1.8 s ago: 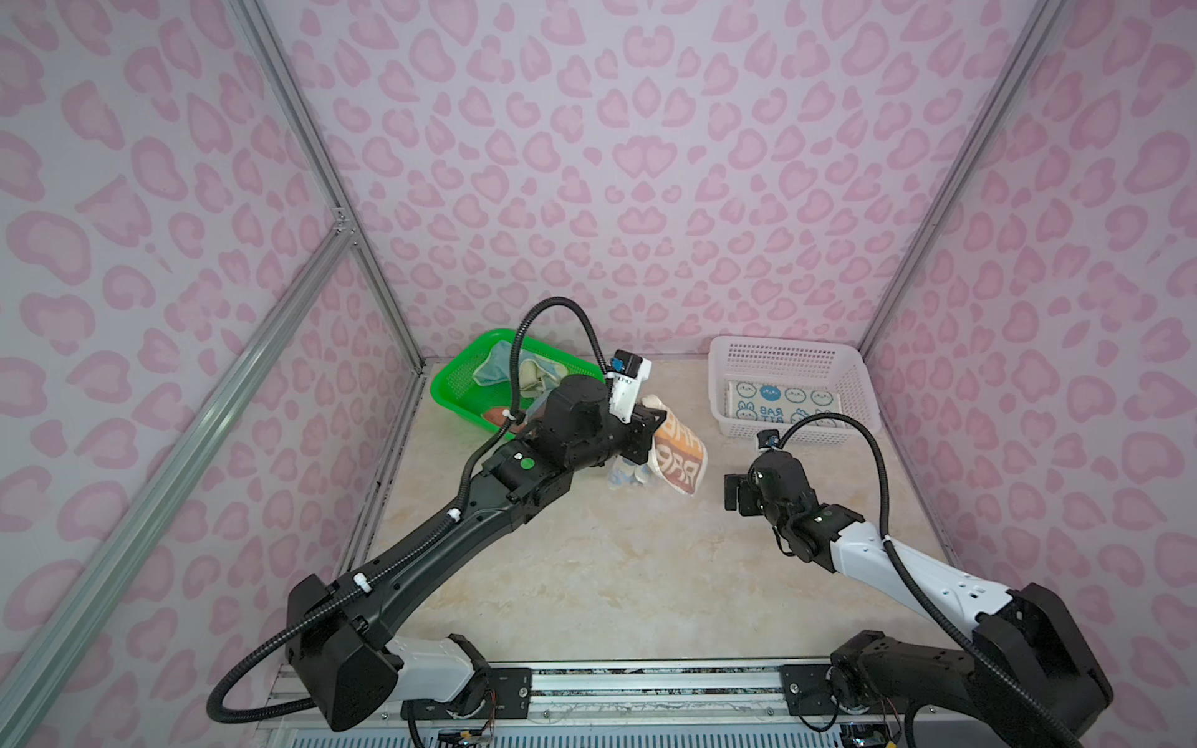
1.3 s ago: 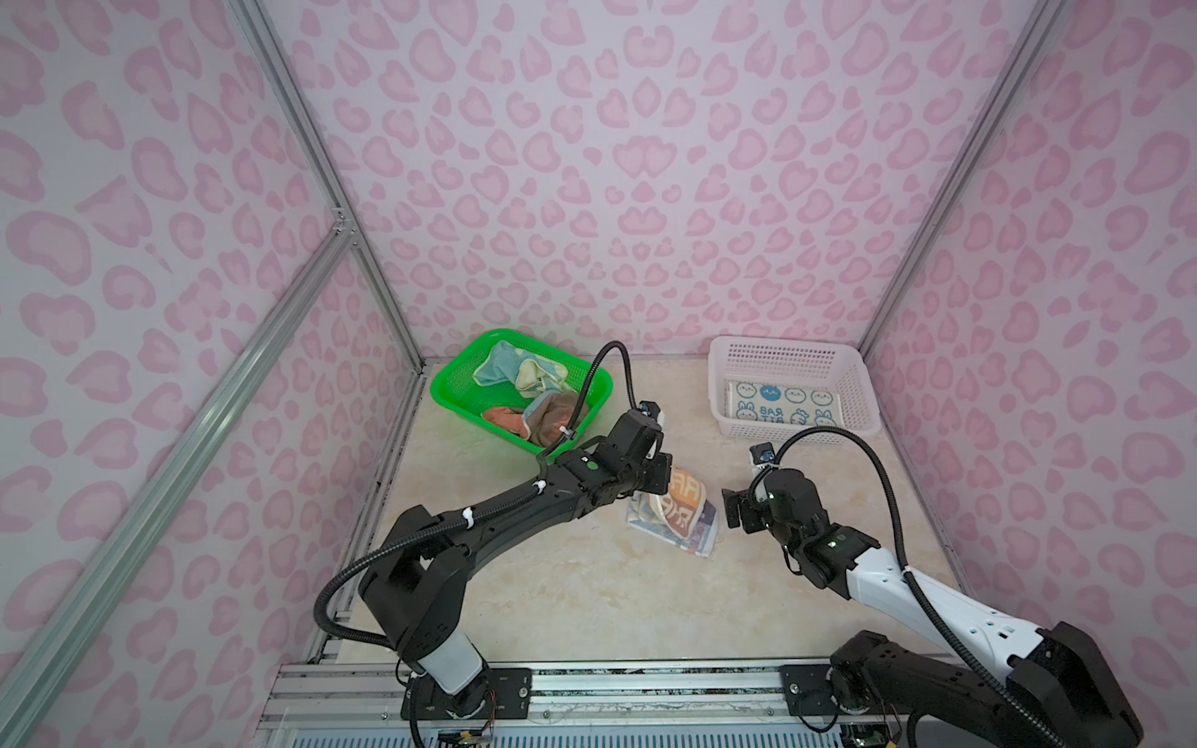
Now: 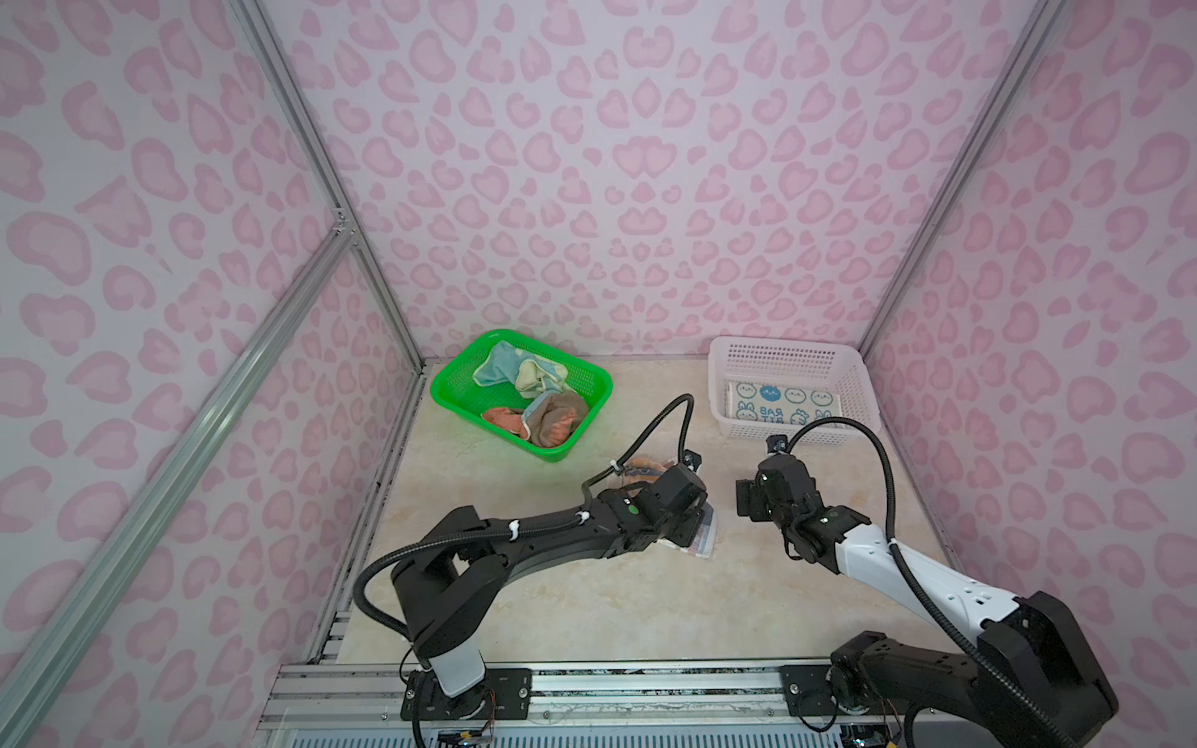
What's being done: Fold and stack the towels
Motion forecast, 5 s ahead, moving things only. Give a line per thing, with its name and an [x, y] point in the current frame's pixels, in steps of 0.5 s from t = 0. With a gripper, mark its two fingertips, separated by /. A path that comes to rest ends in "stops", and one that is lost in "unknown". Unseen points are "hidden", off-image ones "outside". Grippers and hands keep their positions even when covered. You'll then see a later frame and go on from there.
robot's left gripper: [667, 502]/[696, 518] [669, 525]/[694, 537] [670, 529]/[678, 533] [680, 525]/[681, 525] [666, 514]/[667, 514] [653, 502]/[653, 502] [641, 499]/[642, 499] [614, 489]/[644, 505] [606, 463]/[639, 481] [620, 447]/[643, 466] [627, 461]/[646, 480]
robot's right gripper: [742, 486]/[788, 484] [751, 492]/[798, 492] [746, 488]/[792, 488] [726, 493]/[769, 487] [715, 490]/[754, 477] [673, 509]/[694, 470] [645, 493]/[652, 473] [638, 477]/[638, 476] [631, 471]/[631, 470] [639, 470]/[640, 469] [641, 474]/[641, 474]

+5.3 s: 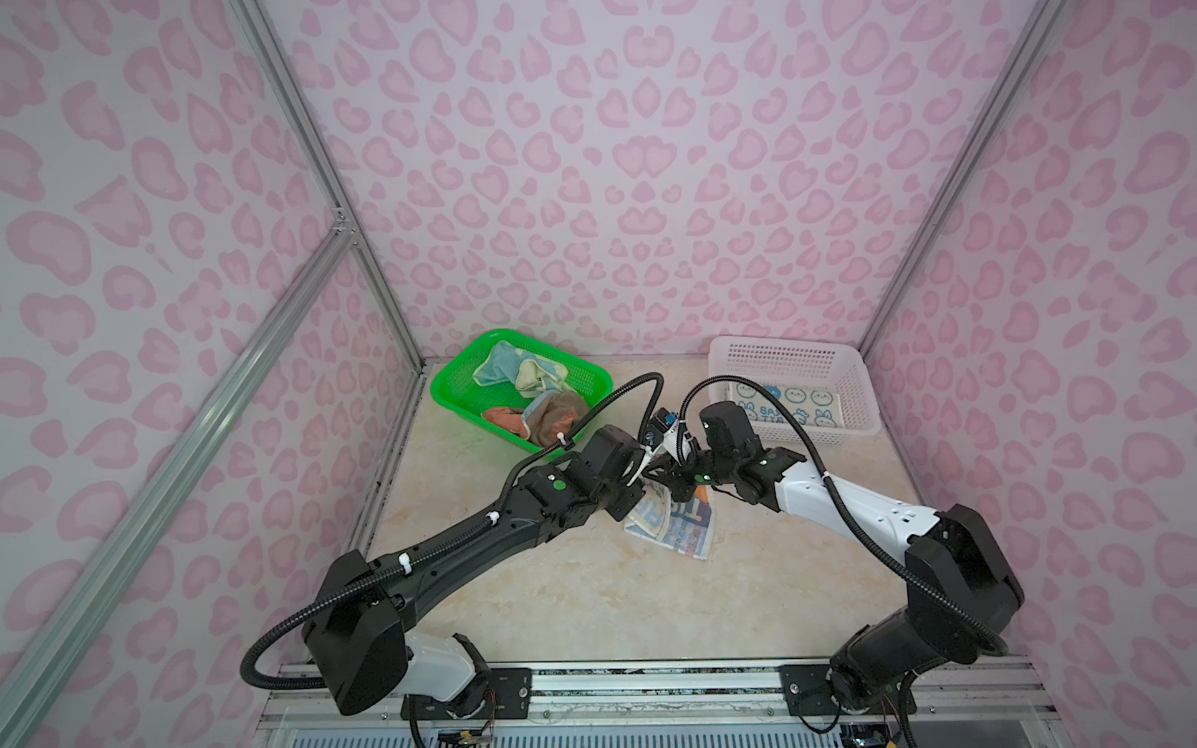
striped RABBIT towel: [668, 505] [668, 505] [668, 504] [668, 504] [669, 491] [671, 459] [668, 440] [658, 464] [661, 477] [665, 475] [668, 470]
robot's left gripper: [625, 470]/[637, 483] [630, 473]/[631, 474] [628, 463]/[629, 464] [622, 457]/[623, 458] [616, 443]/[617, 444] [609, 382]/[610, 382] [604, 365]/[605, 365] [584, 371]/[585, 372] [607, 360]/[608, 360] [628, 377]/[629, 377] [628, 373]/[629, 373]
robot's right gripper: [641, 473]/[642, 472] [642, 482]/[646, 477] [652, 515]/[659, 510] [654, 522]/[660, 518] [661, 493]/[662, 492] [720, 394]/[721, 393] [763, 382]/[764, 382] [769, 395]/[770, 394] [749, 379]/[750, 379] [738, 403]/[739, 403] [744, 404]/[744, 404]

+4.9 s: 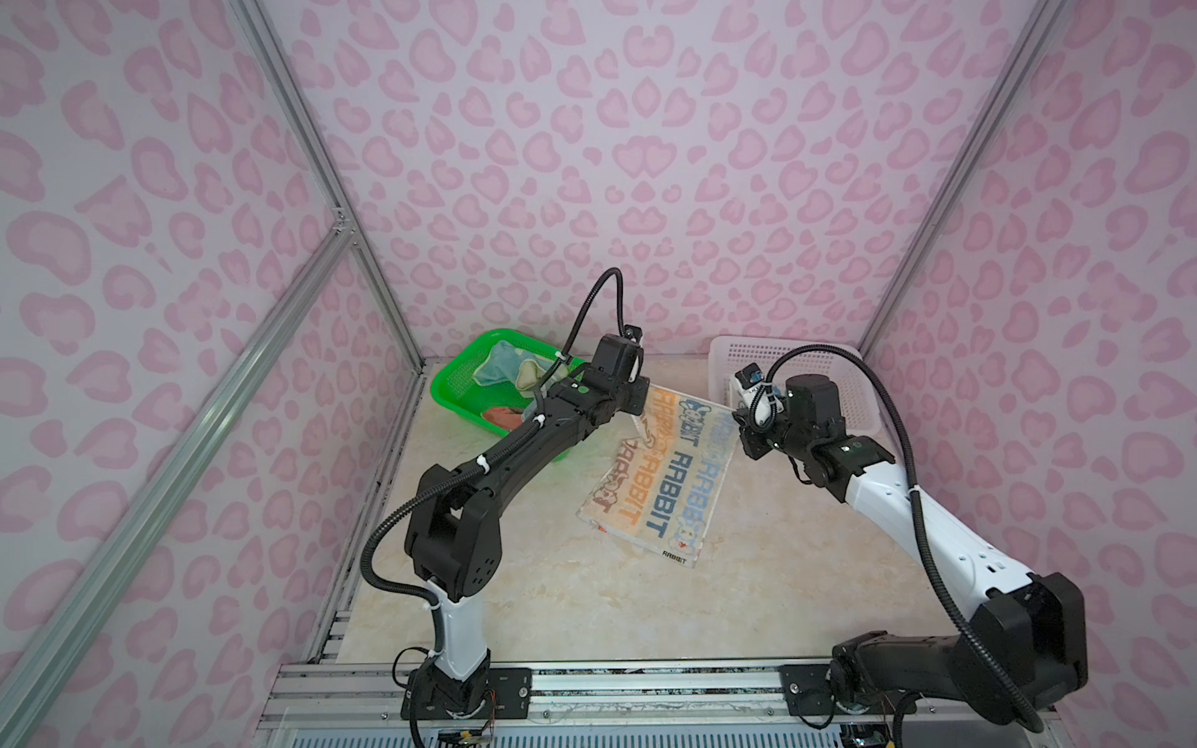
striped RABBIT towel: [666, 471] [656, 479] [639, 491] [648, 510] [663, 507] [663, 509] [659, 508] [656, 492] [654, 481] [648, 502] [647, 513]
robot's left gripper: [628, 382]/[629, 382] [603, 364]/[605, 364] [553, 403]/[554, 404] [603, 387]/[604, 387] [631, 395]/[632, 395] [627, 403]/[628, 404] [624, 393]/[624, 393] [620, 371]/[621, 372] [613, 386]/[613, 386] [600, 426]/[600, 426] [596, 463]/[597, 463]
robot's right gripper: [738, 415]/[738, 415] [750, 388]/[750, 387] [738, 428]/[739, 427] [760, 407]/[761, 407] [750, 419]/[751, 419] [737, 427]/[738, 427] [738, 426]/[739, 425] [734, 384]/[735, 384] [725, 402]/[725, 401] [713, 460]/[714, 459] [708, 503]/[709, 502]

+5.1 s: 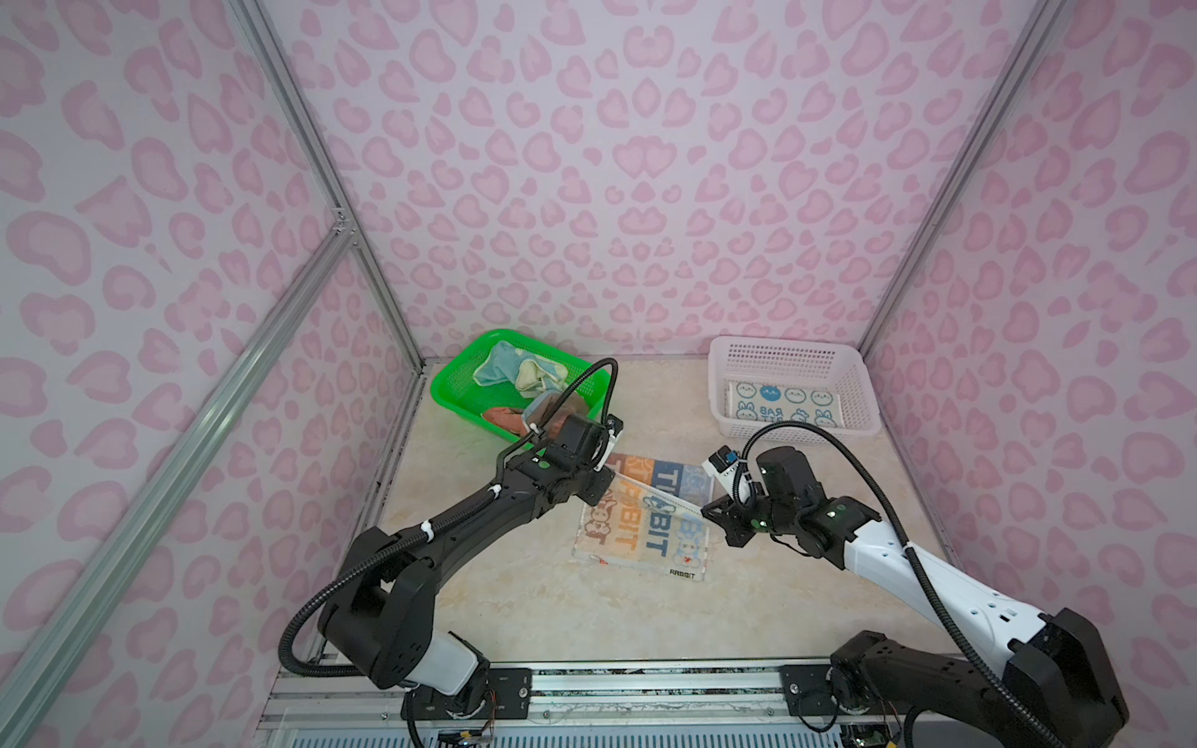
striped RABBIT towel: [647, 514] [647, 518] [647, 522] [648, 523] [647, 527] [638, 533] stops
robot's left gripper: [595, 470]/[596, 471] [585, 492]/[590, 496] [574, 491]/[585, 499] [556, 456]/[582, 465] [529, 451]/[579, 457] [526, 454]/[576, 460] [530, 462]/[579, 466] [526, 462]/[576, 464] [535, 463]/[584, 466] [547, 474]/[594, 477] [548, 473]/[595, 475]
robot's right gripper: [705, 512]/[706, 512] [696, 556]/[696, 556] [689, 586]/[698, 578] [663, 545]/[680, 534] [621, 526]/[636, 515] [609, 537]/[619, 528] [608, 548]/[615, 541] [595, 579]/[601, 569] [618, 557]/[625, 546] [686, 493]/[699, 488] [689, 485]/[701, 482]

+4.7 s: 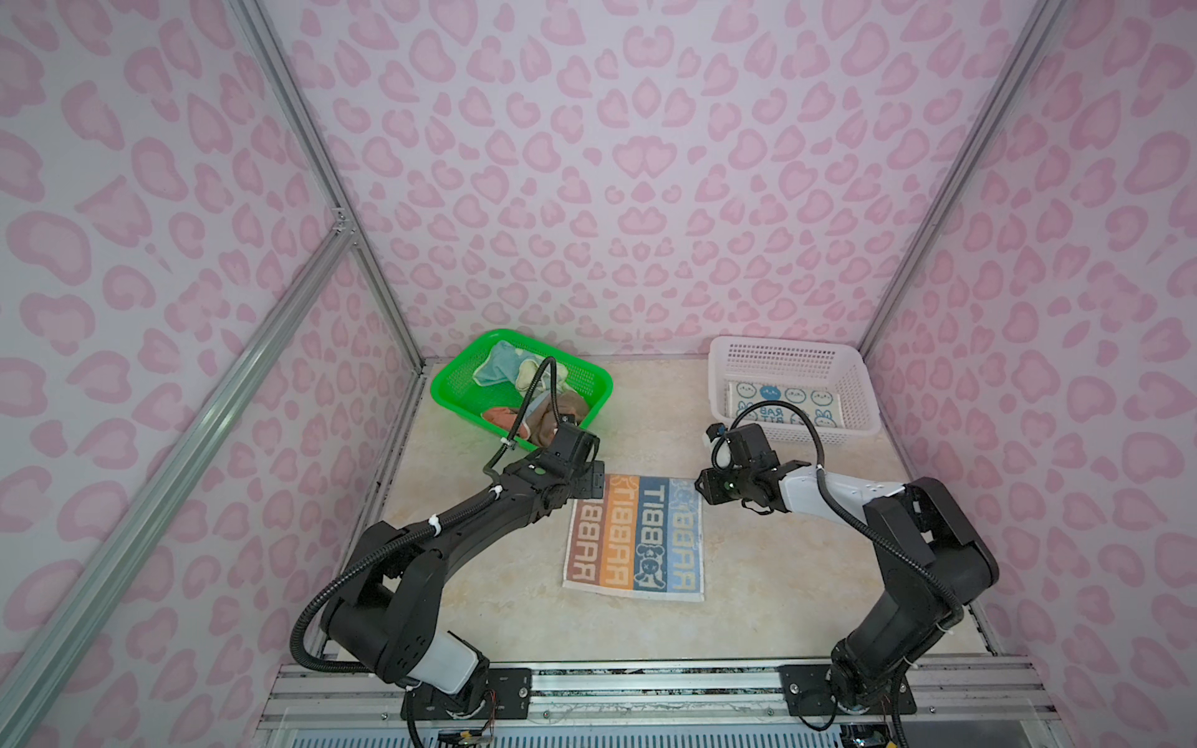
striped RABBIT towel: [636, 537] [636, 537] [641, 542] [656, 543] [660, 542] [657, 542] [660, 527] [659, 502] [651, 515] [652, 529] [654, 534]
robot's left gripper: [548, 473]/[595, 475] [548, 472]/[595, 475] [561, 469]/[606, 473] [602, 452]/[635, 458] [617, 461]/[637, 463] [631, 467]/[632, 467] [628, 454]/[629, 454] [617, 428]/[619, 428] [607, 456]/[608, 456] [588, 485]/[605, 486] [584, 471]/[610, 472]
robot's right gripper: [695, 486]/[708, 483] [690, 486]/[699, 484] [706, 497]/[706, 497] [733, 502]/[734, 502] [734, 505]/[735, 505] [733, 507]/[734, 507] [733, 492]/[734, 492] [728, 465]/[729, 465] [717, 517]/[718, 516] [709, 560]/[711, 559] [704, 551]/[718, 544]

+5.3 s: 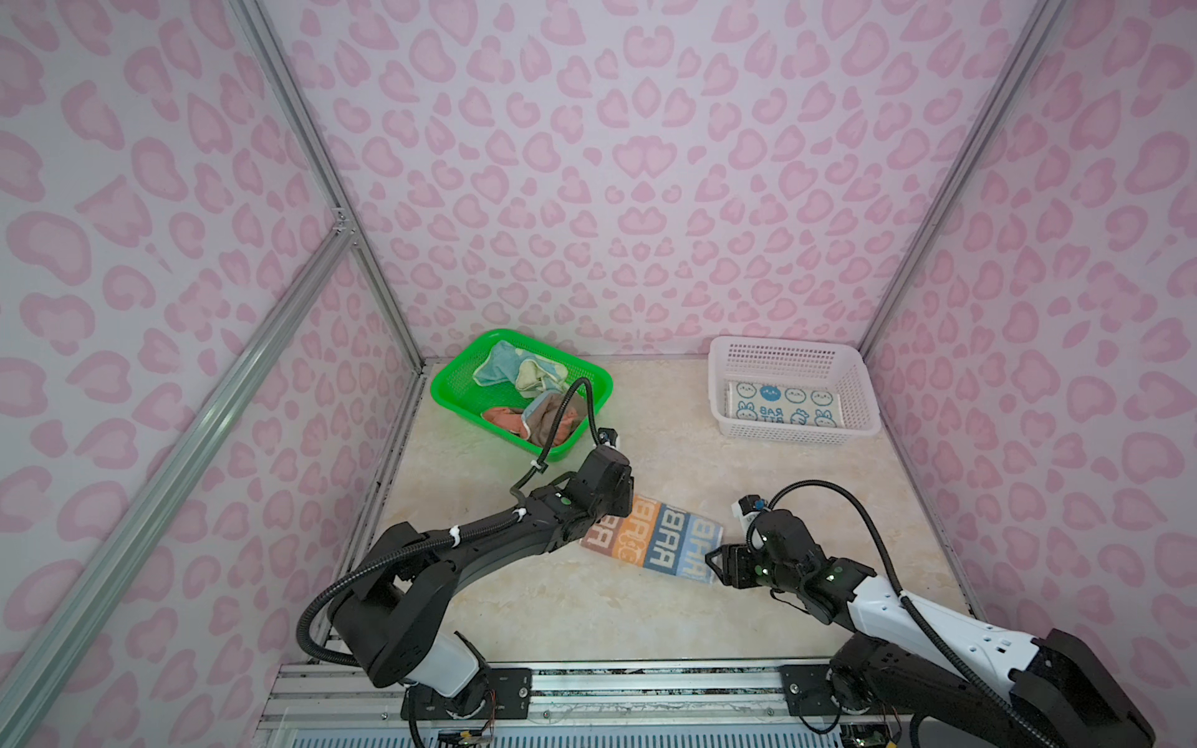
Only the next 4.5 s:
striped RABBIT towel: [655, 537] [653, 535] [648, 511] [651, 481] [694, 396] [756, 376] [780, 400] stops
robot's left gripper: [605, 481]/[631, 485] [607, 506]/[631, 508] [609, 504]/[631, 505] [595, 494]/[637, 495] [575, 491]/[620, 494] [561, 495]/[607, 498] [559, 496]/[606, 499] [558, 495]/[605, 498] [527, 461]/[575, 455] [508, 413]/[553, 403]
robot's right gripper: [706, 558]/[730, 556] [692, 545]/[712, 547] [675, 530]/[684, 531] [682, 464]/[683, 463] [718, 374]/[719, 374] [794, 367]/[795, 367] [805, 391]/[818, 395] [803, 372]/[843, 376] [741, 389]/[784, 380] [680, 448]/[719, 426]

